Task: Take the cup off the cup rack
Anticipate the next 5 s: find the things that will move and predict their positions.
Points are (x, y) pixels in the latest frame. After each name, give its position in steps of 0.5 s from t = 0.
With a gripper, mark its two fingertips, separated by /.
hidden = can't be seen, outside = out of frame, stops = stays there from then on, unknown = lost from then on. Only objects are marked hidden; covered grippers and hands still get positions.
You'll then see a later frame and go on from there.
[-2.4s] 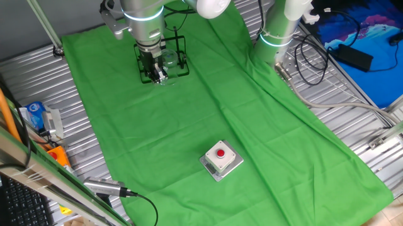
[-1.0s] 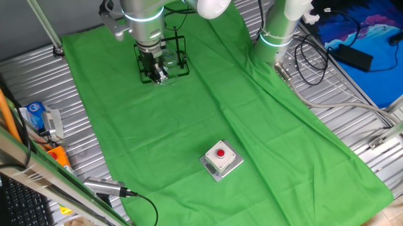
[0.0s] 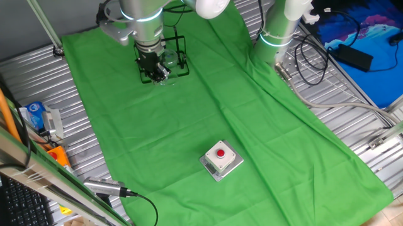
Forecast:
gripper: (156, 83)/(156, 83) (156, 84)/(156, 84) (156, 83)/(156, 83) (156, 83)/(156, 83) (157, 83)/(157, 83) (157, 83)/(157, 83) (171, 83)/(171, 83) (186, 81)/(183, 79) stops

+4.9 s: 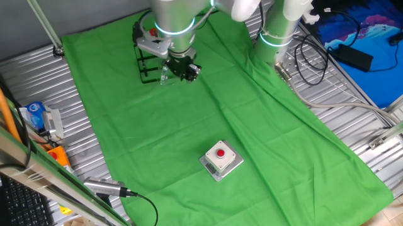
gripper: (188, 81)/(183, 79) (187, 82)/(182, 80) (187, 80)/(181, 78) (179, 64)/(165, 61) (174, 54)/(150, 52) (173, 53)/(147, 53) (176, 54)/(150, 55) (180, 56)/(155, 56) (179, 58)/(154, 58) (177, 59)/(156, 58) (174, 60)/(156, 58)

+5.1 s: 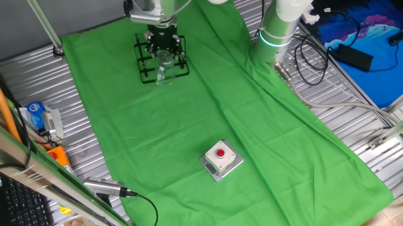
clear glass cup with handle: (165, 67) (160, 59) (156, 53) (152, 59) (150, 73) (151, 88) (150, 95) (147, 98) stops
gripper: (174, 59)/(155, 57) (170, 51)/(150, 48) (166, 45)/(145, 41) (161, 53)/(140, 48) (159, 68)/(140, 61) (161, 87)/(143, 80) (161, 91)/(142, 83) (159, 96)/(140, 86) (157, 99)/(140, 89) (157, 99)/(140, 88) (158, 103)/(143, 90)

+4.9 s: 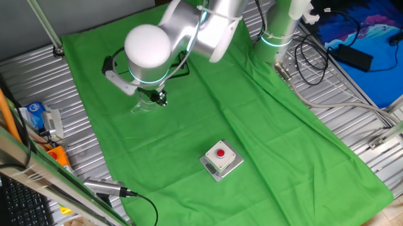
clear glass cup with handle: (147, 100) (149, 105) (149, 118) stops
gripper: (158, 102)/(143, 90) (160, 105)/(144, 91) (162, 106)/(142, 89) (158, 96)/(136, 81) (151, 83)/(134, 75) (149, 80)/(133, 74) (150, 77)/(132, 71) (155, 68)/(136, 63) (156, 66)/(138, 61) (155, 66)/(139, 62) (155, 65)/(142, 64)

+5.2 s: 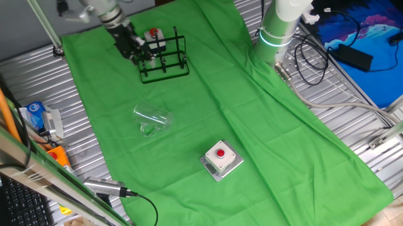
clear glass cup with handle: (152, 118) (152, 118) (152, 118) (152, 118) (152, 118) (152, 118) (152, 118) (152, 118) (154, 117) (156, 113) (155, 104)
gripper: (151, 66)/(138, 65) (140, 72)/(124, 71) (130, 82)/(116, 81) (134, 96)/(122, 93) (134, 104)/(121, 101) (136, 109)/(127, 106) (137, 112)/(130, 109) (137, 114)/(131, 111) (138, 114)/(136, 112) (143, 112)/(141, 109) (144, 109)/(142, 108)

